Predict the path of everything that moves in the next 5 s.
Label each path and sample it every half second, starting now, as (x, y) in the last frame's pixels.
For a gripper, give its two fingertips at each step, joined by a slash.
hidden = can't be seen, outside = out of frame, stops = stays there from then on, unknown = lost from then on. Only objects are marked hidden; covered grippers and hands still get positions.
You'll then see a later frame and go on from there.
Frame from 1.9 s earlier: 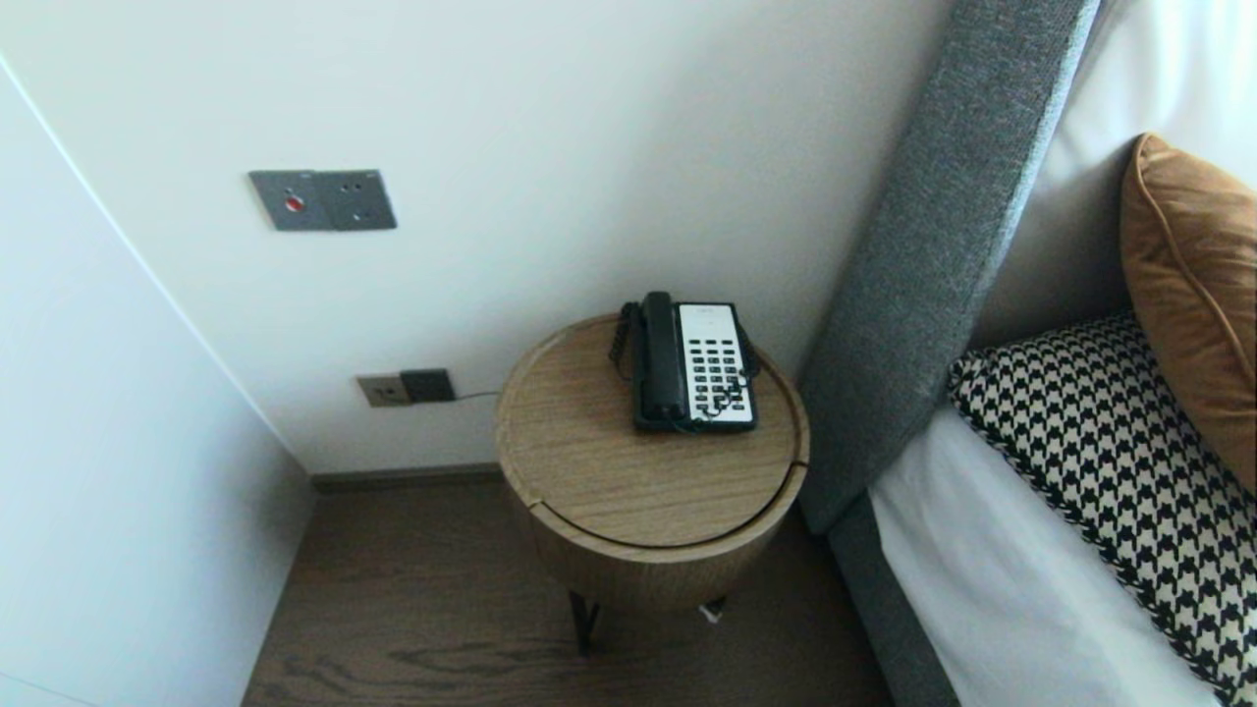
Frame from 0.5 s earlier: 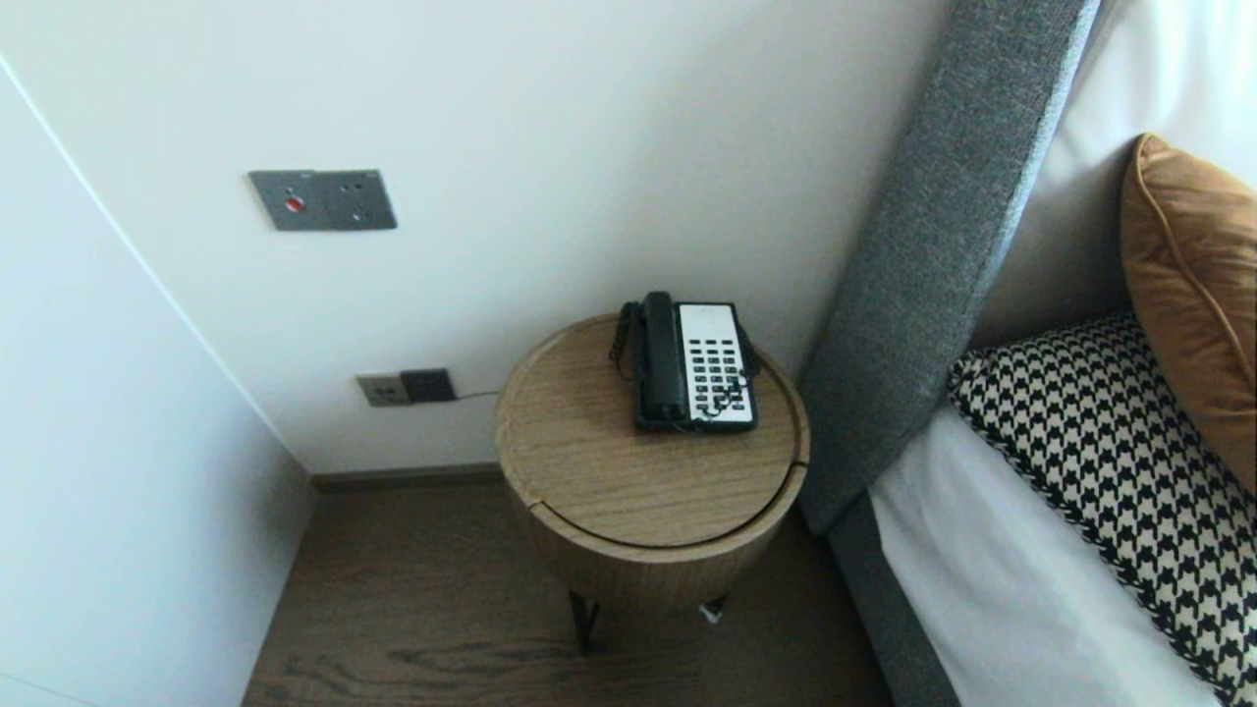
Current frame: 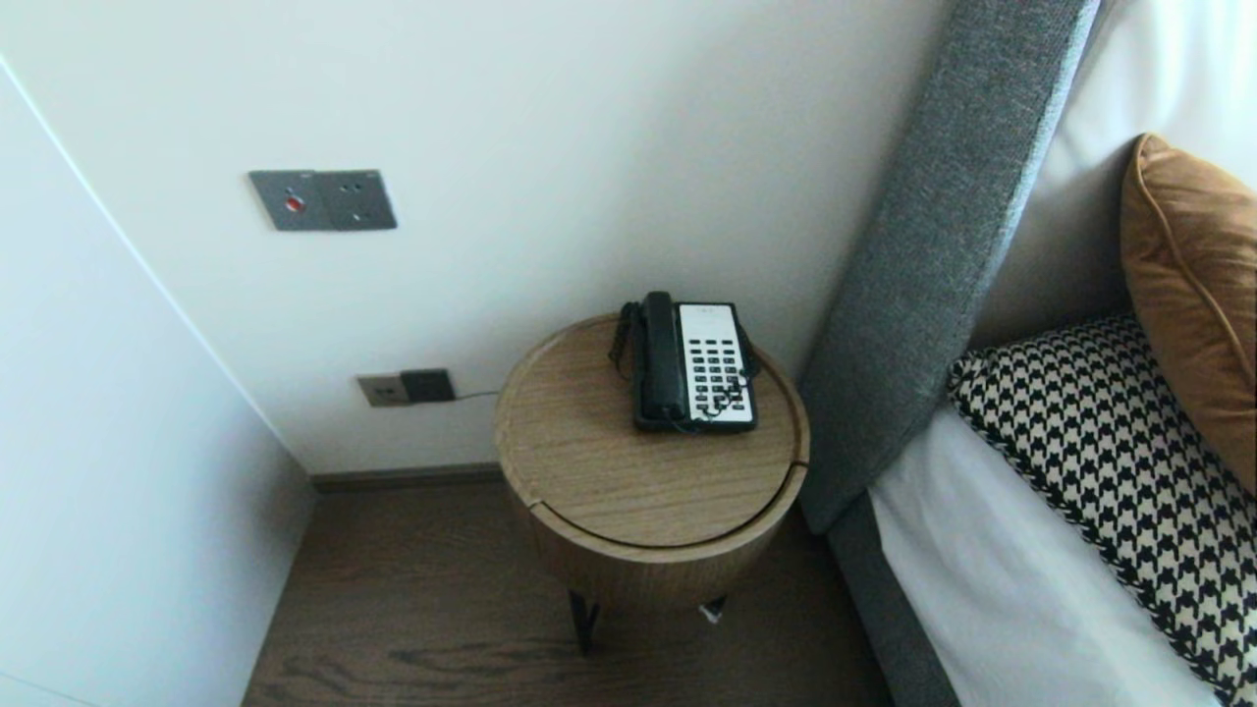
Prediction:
robot's right gripper: outside outside outside outside (1196, 445)/(1199, 444) (925, 343)/(928, 342) (774, 445)/(776, 444) (751, 510)/(754, 509) (750, 524)/(753, 523) (743, 528)/(746, 527) (743, 536)/(745, 535)

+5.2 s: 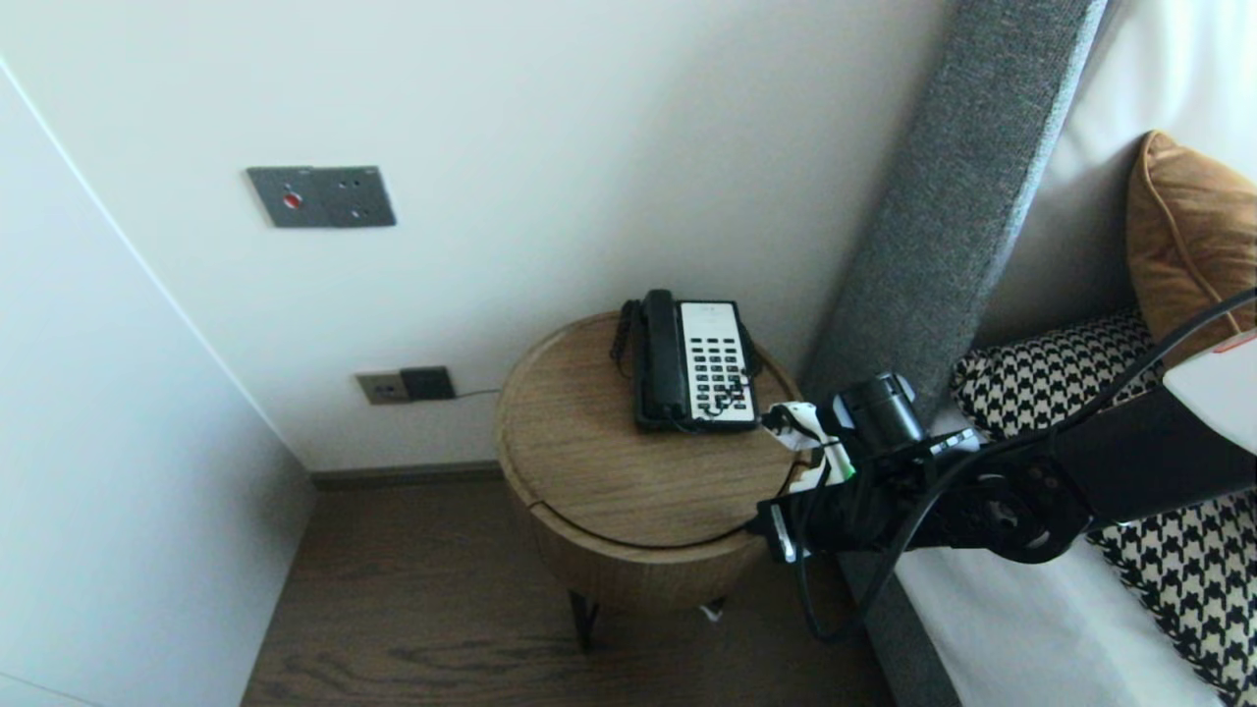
wooden nightstand drawer: (658, 499) (658, 499) (658, 499) (659, 502) (662, 513) (671, 549) (685, 601) (693, 622) (697, 634) stops
black remote control: hidden hidden hidden hidden hidden (670, 539) (683, 591) (688, 616) (691, 630) stops
robot's right gripper: (743, 537)/(745, 536) (744, 540)/(746, 539) (738, 523)/(740, 522) (738, 528)/(740, 527) (744, 545)/(746, 544) (752, 579)/(754, 579) (788, 644)/(791, 643) (823, 685)/(825, 683) (817, 644)/(819, 643) (788, 575)/(790, 574) (762, 587)/(764, 586)

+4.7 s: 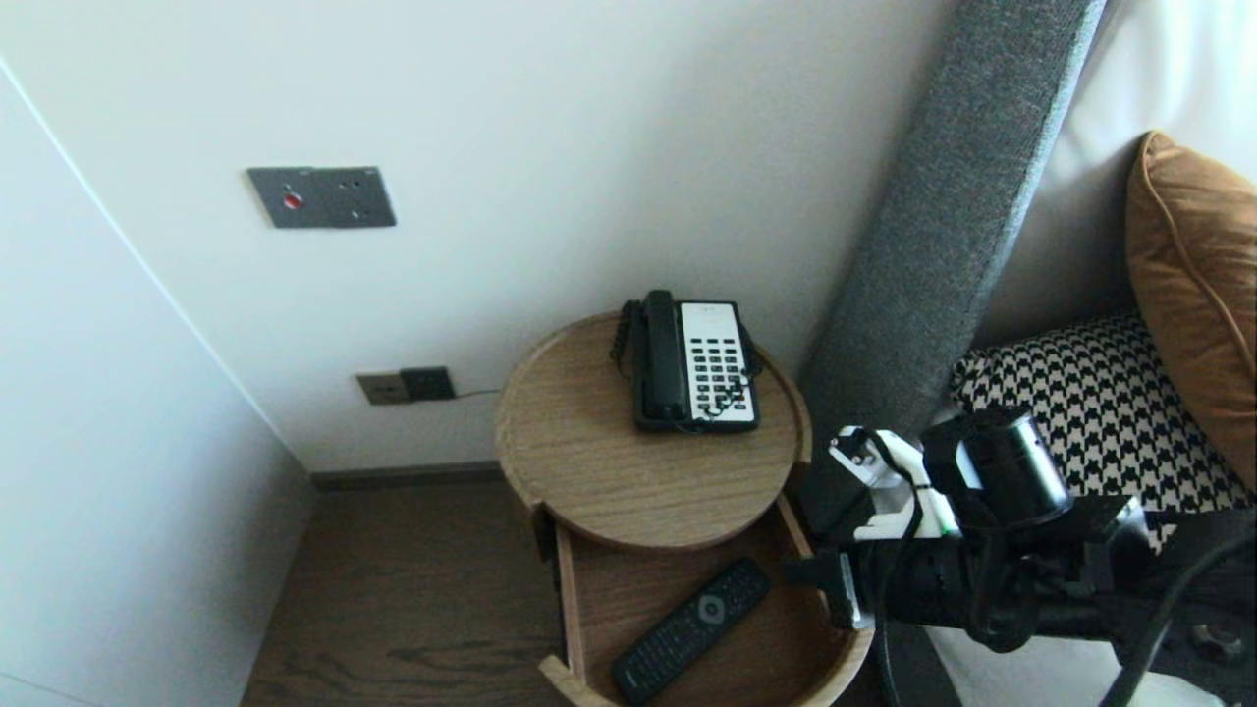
robot's right gripper: (775, 582)/(778, 581) (762, 602)/(764, 601) (747, 606)/(749, 605) (764, 639)/(766, 637) (744, 631)/(756, 614) (728, 656)/(754, 594) (742, 669)/(763, 582) (760, 669)/(771, 569) (760, 684)/(754, 577) (752, 688)/(743, 580) (733, 687)/(725, 580)

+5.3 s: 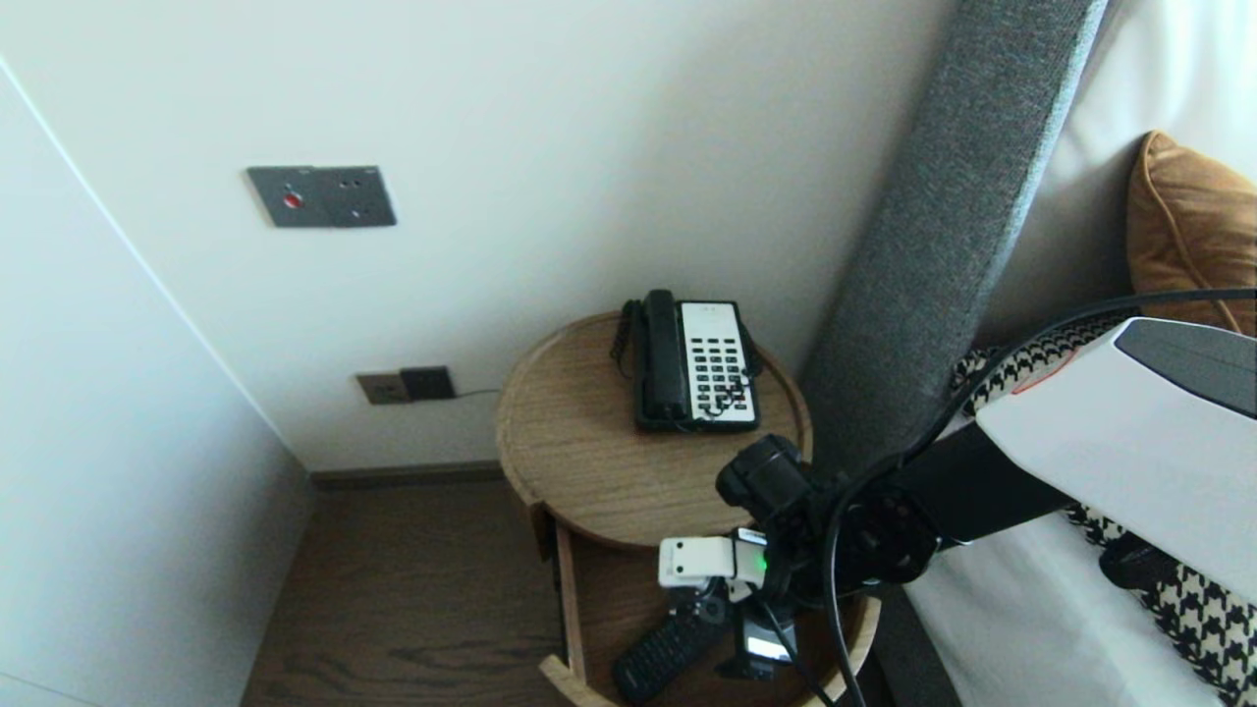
black remote control: (691, 630) (691, 630) (691, 631) (691, 632) (691, 632) (691, 628) (693, 632) (697, 637) (700, 638) (703, 628) (707, 610)
robot's right gripper: (719, 681)/(713, 576) (707, 685)/(701, 581) (710, 692)/(702, 589) (711, 697)/(703, 594) (712, 700)/(703, 598) (709, 702)/(700, 600) (708, 693)/(701, 610) (711, 679)/(706, 630) (712, 676)/(708, 626) (715, 670)/(711, 619) (709, 641)/(707, 590)

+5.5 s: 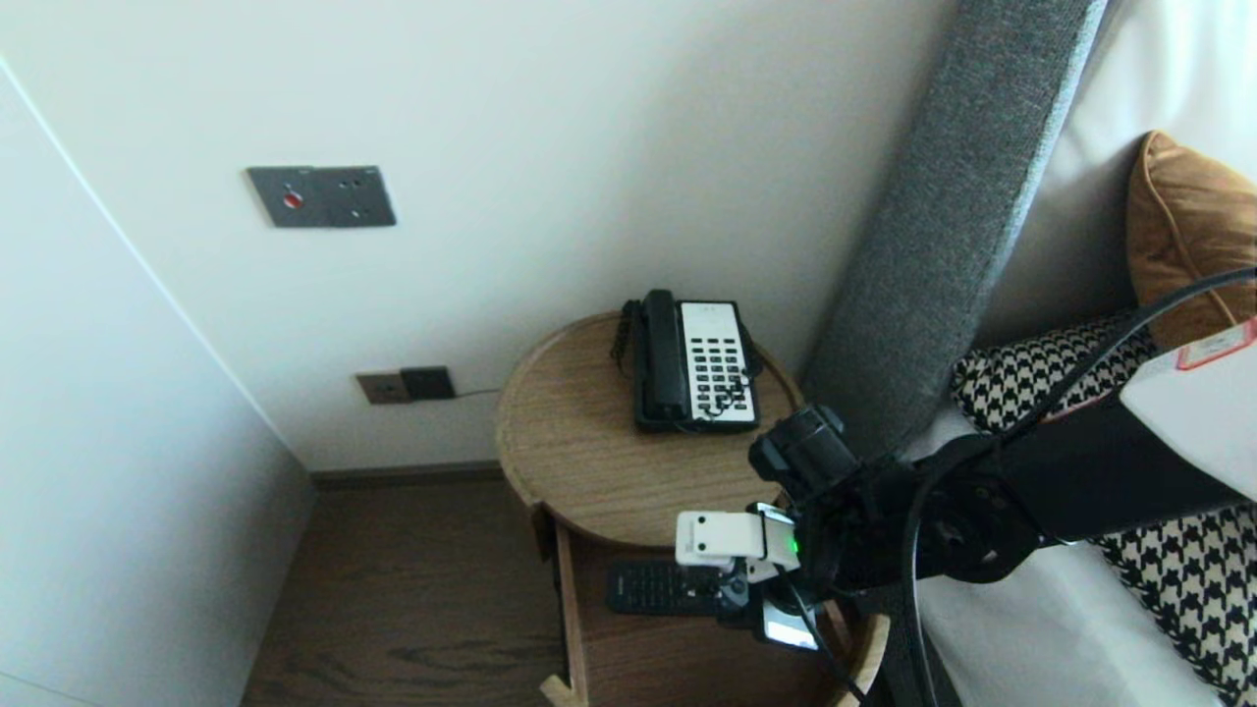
black remote control: (711, 591) (711, 540) (709, 481) (719, 441) (729, 401) (710, 403) (673, 432) (636, 462) (622, 474) (614, 483) (611, 488)
robot's right gripper: (721, 631)/(718, 577) (715, 582)/(716, 529) (707, 522)/(716, 474) (682, 456)/(707, 424) (689, 398)/(729, 386) (701, 435)/(742, 426) (648, 470)/(690, 453) (606, 483)/(644, 459) (600, 504)/(634, 477) (592, 507)/(625, 480) (592, 514)/(624, 486)

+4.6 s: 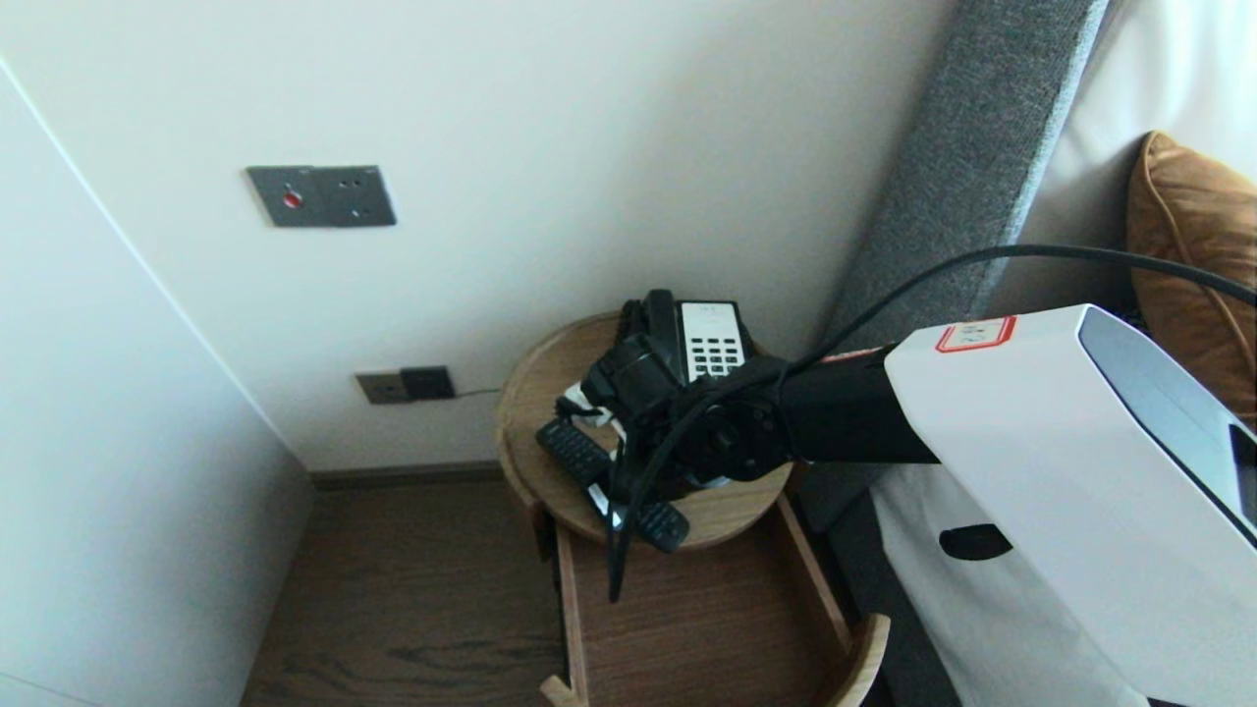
robot's right gripper: (592, 508)/(625, 481) (591, 515)/(624, 487) (592, 518)/(625, 491) (577, 521)/(631, 476) (571, 480)/(632, 432) (665, 409)/(669, 406) (849, 529)/(852, 528) outside outside outside outside

